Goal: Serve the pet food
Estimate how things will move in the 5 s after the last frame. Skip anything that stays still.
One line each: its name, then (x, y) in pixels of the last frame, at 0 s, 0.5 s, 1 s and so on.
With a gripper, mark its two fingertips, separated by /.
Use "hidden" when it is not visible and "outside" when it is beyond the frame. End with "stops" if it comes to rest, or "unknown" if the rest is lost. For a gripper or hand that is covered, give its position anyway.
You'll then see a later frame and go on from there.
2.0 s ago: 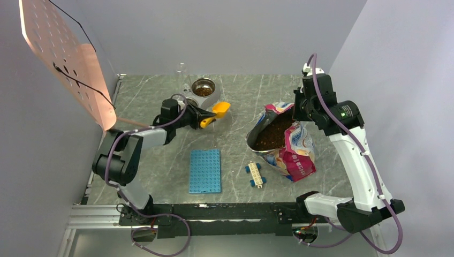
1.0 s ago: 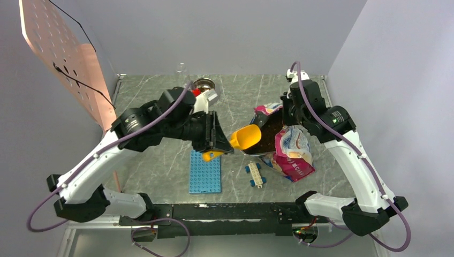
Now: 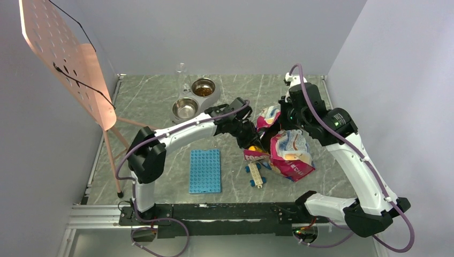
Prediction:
yellow scoop: (258, 147) (263, 145) (263, 143) (259, 144) (255, 149) (251, 150) (252, 148) (249, 146) (248, 147) (245, 143) (241, 137)
robot's left gripper: (262, 155)/(266, 152) (260, 153)/(263, 151) (257, 153)/(258, 151) (253, 152)/(255, 150) (248, 158)/(250, 156) (242, 158)/(245, 155) (241, 157)/(244, 155) (239, 155)/(241, 153) (240, 155)/(241, 154) (235, 156)/(235, 155) (230, 153)/(229, 153)
robot's right gripper: (279, 119)/(279, 119) (284, 121)/(284, 121) (289, 119)/(289, 119) stops

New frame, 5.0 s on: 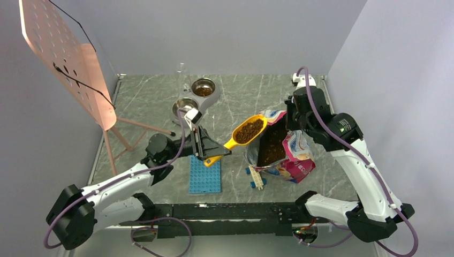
yellow scoop: (241, 136) (238, 103) (216, 105) (193, 108) (179, 111) (179, 113) (180, 113) (184, 111) (193, 111) (233, 113) (245, 108)
robot's left gripper: (230, 151)/(229, 150) (230, 119)/(229, 117) (205, 107)/(205, 105) (183, 116)/(182, 114) (181, 118)/(180, 115) (180, 118)/(179, 114) (180, 116)/(180, 111) (186, 112)/(186, 108) (193, 113)/(194, 109) (233, 119)/(235, 115) (243, 115)/(247, 105)

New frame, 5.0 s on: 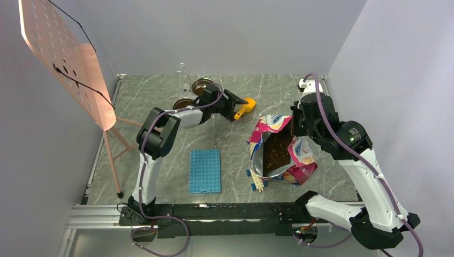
yellow scoop: (246, 108) (247, 114) (241, 112) (239, 112) (242, 112) (247, 111) (242, 110) (233, 107) stops
colourful pet food bag: (282, 150) (282, 150) (282, 150) (282, 150) (276, 149) (263, 147) (253, 144) (249, 142) stops
cream toy brick car with blue wheels: (257, 180) (257, 180) (257, 180) (257, 179) (256, 179) (252, 178) (247, 177) stops
robot's left gripper: (243, 116)/(248, 104) (222, 125)/(235, 112) (244, 139)/(260, 138) (256, 139)/(263, 140) (248, 125)/(248, 125) (229, 115)/(229, 115) (223, 111)/(223, 111) (219, 106)/(221, 105) (216, 100)/(223, 82) (222, 106)/(228, 91) (223, 94)/(223, 94)
robot's right gripper: (293, 122)/(293, 122) (293, 122)/(293, 122) (292, 121)/(292, 121) (291, 122)/(291, 122) (280, 126)/(300, 122) (262, 147)/(280, 134) (255, 153)/(267, 142) (261, 144)/(261, 144) (261, 143)/(261, 143) (262, 142)/(262, 142) (271, 141)/(271, 141)

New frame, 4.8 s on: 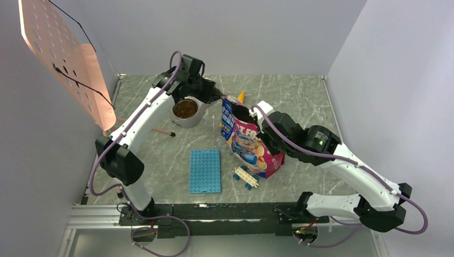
colourful pet food bag: (250, 140) (252, 144) (253, 144) (253, 144) (254, 144) (254, 144) (254, 146) stops
robot's left gripper: (223, 95)/(223, 95) (224, 98)/(224, 98) (224, 99)/(224, 99) (225, 98)/(225, 98) (226, 98)/(226, 98) (224, 107)/(229, 95) (241, 110)/(243, 107) (240, 109)/(240, 109) (239, 115)/(246, 102) (250, 124)/(252, 119) (250, 124)/(255, 115)
robot's right gripper: (268, 141)/(268, 141) (276, 144)/(276, 144) (239, 127)/(259, 111) (244, 117)/(244, 117) (250, 117)/(251, 116) (251, 118)/(251, 118) (251, 119)/(253, 117) (256, 124)/(261, 118) (254, 126)/(254, 126) (252, 127)/(257, 123) (258, 137)/(266, 128)

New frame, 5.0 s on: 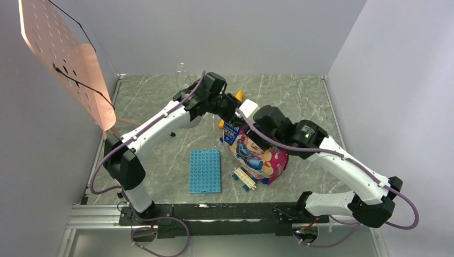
colourful pet food bag: (253, 149) (253, 148) (253, 148) (253, 148) (252, 147) (253, 148) (254, 149) (255, 149) (255, 149) (253, 148) (244, 138)
robot's left gripper: (250, 124)/(255, 115) (249, 120)/(249, 120) (248, 121)/(248, 121) (248, 119)/(248, 119) (247, 119)/(247, 119) (247, 119)/(247, 119) (248, 120)/(248, 120) (247, 120)/(247, 120) (247, 119)/(247, 119) (246, 119)/(246, 119) (233, 109)/(234, 109)
robot's right gripper: (258, 138)/(266, 129) (261, 133)/(261, 133) (253, 136)/(262, 127) (251, 123)/(251, 123) (257, 128)/(257, 128) (260, 129)/(260, 129) (265, 133)/(265, 133) (270, 135)/(270, 135) (274, 137)/(274, 137) (281, 140)/(281, 140) (295, 138)/(305, 130)

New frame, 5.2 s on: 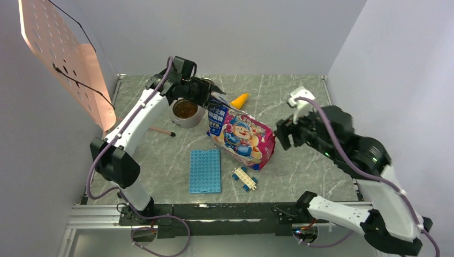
robot's left gripper: (222, 104)/(225, 95) (213, 99)/(216, 91) (212, 96)/(213, 94) (212, 96)/(212, 96) (213, 97)/(213, 97) (217, 98)/(217, 98) (218, 99)/(218, 99) (213, 100)/(213, 100) (223, 110)/(228, 101) (224, 105)/(224, 105) (223, 105)/(223, 105)
robot's right gripper: (274, 131)/(290, 119) (246, 120)/(261, 105) (225, 117)/(236, 101) (219, 106)/(224, 98) (223, 103)/(223, 103) (228, 104)/(228, 104) (234, 108)/(236, 106) (238, 108)/(238, 108) (236, 110)/(236, 110) (233, 112)/(238, 105) (234, 111)/(234, 111)

